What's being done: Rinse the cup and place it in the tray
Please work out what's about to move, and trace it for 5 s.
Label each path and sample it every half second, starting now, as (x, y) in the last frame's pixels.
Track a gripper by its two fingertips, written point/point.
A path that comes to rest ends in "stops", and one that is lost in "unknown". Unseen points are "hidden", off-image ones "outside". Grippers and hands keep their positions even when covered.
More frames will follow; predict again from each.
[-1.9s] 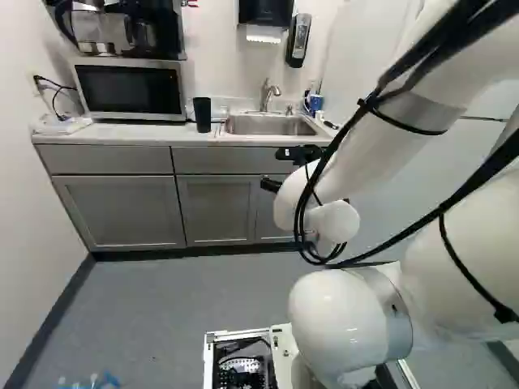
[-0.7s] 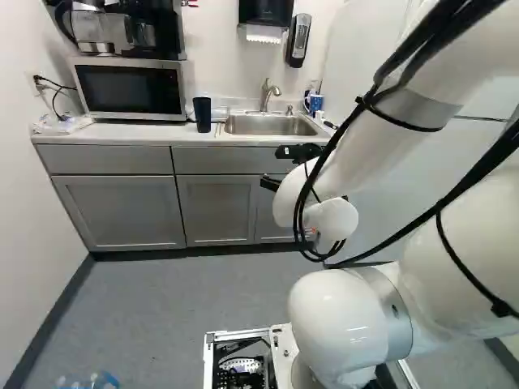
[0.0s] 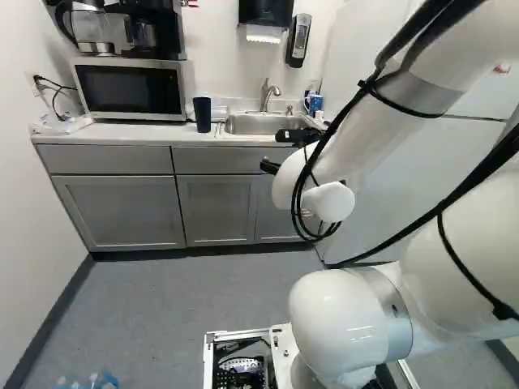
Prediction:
black robot gripper: (265, 158)/(306, 160) (265, 147)/(306, 149) (264, 135)/(306, 137) (264, 125)/(306, 127) (264, 117)/(306, 118) (264, 109)/(306, 111) (264, 103)/(306, 105) (264, 96)/(306, 97) (264, 88)/(306, 90) (264, 81)/(307, 83) (265, 75)/(307, 77)

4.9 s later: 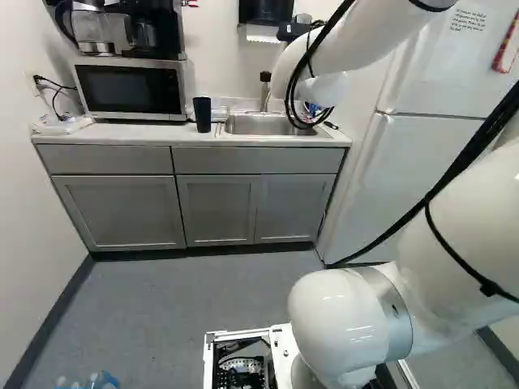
dark blue cup: (203, 115) (203, 115) (203, 115) (203, 115) (203, 115) (202, 115) (202, 115) (200, 117) (195, 120) (186, 123) (177, 126)
black robot gripper: (264, 76)/(307, 78) (265, 70)/(307, 71) (265, 62)/(307, 64) (265, 59)/(308, 61) (266, 56)/(309, 57) stops

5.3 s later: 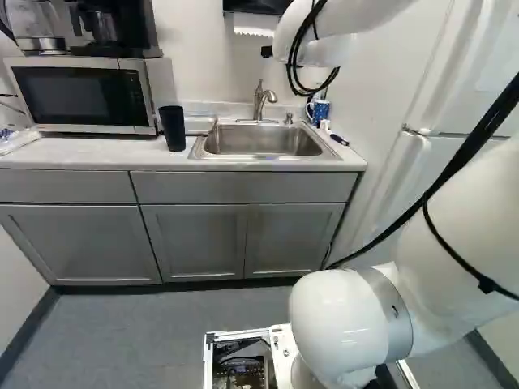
dark blue cup: (174, 128) (178, 130) (183, 131) (187, 133) (192, 135) stops
metal faucet handle: (259, 86) (268, 87) (278, 88) (287, 89) (296, 90) (301, 91) stops
black robot gripper: (266, 53)/(309, 55) (266, 53)/(309, 55) (266, 53)/(309, 55) (266, 53)/(309, 55) (266, 53)/(309, 55) (266, 53)/(309, 55) (266, 54)/(309, 56) (264, 60)/(306, 62) (264, 69)/(304, 71) (266, 79)/(303, 81) (268, 88)/(304, 90)

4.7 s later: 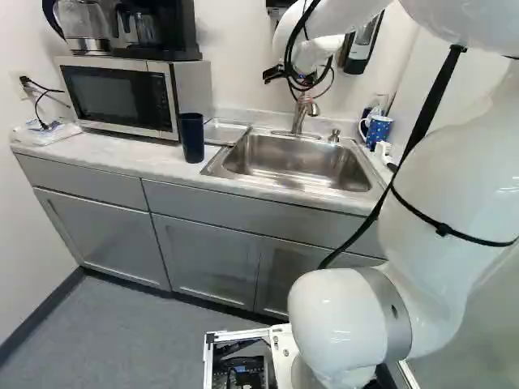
black robot gripper: (267, 83)/(303, 85) (269, 92)/(304, 94) (271, 96)/(304, 97) (271, 92)/(303, 94) (270, 86)/(302, 89) (271, 85)/(303, 88) (274, 86)/(307, 90) (278, 88)/(312, 93) (283, 90)/(318, 95) (291, 104)/(328, 109) (294, 124)/(335, 127)

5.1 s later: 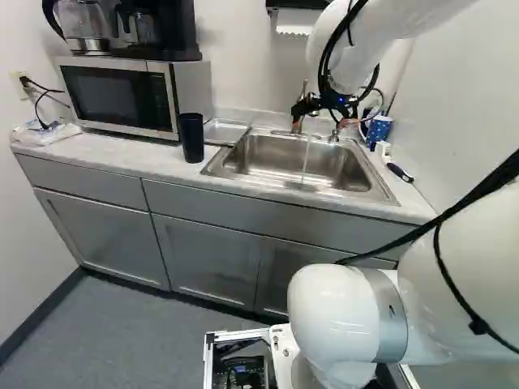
black robot gripper: (294, 129)/(337, 130) (294, 133)/(335, 135) (280, 129)/(321, 130) (267, 127)/(307, 127) (253, 130)/(292, 128) (239, 134)/(277, 131) (224, 135)/(263, 131) (209, 136)/(248, 130) (196, 138)/(235, 131) (188, 143)/(227, 135) (181, 143)/(219, 135)

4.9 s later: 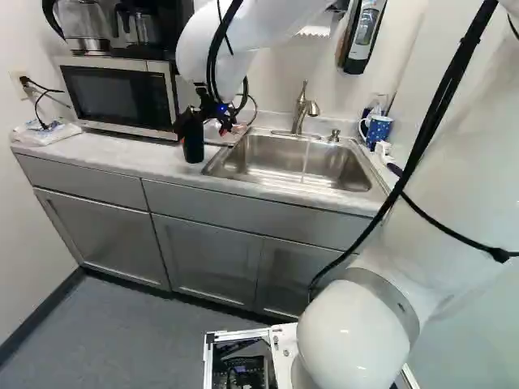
black robot gripper: (182, 143)/(221, 135) (176, 143)/(215, 136) (171, 142)/(210, 136) (169, 140)/(208, 134) (166, 137)/(207, 133) (164, 132)/(207, 130) (166, 132)/(207, 131) (168, 136)/(208, 135) (172, 140)/(208, 139) (180, 138)/(205, 138) (184, 132)/(209, 131)

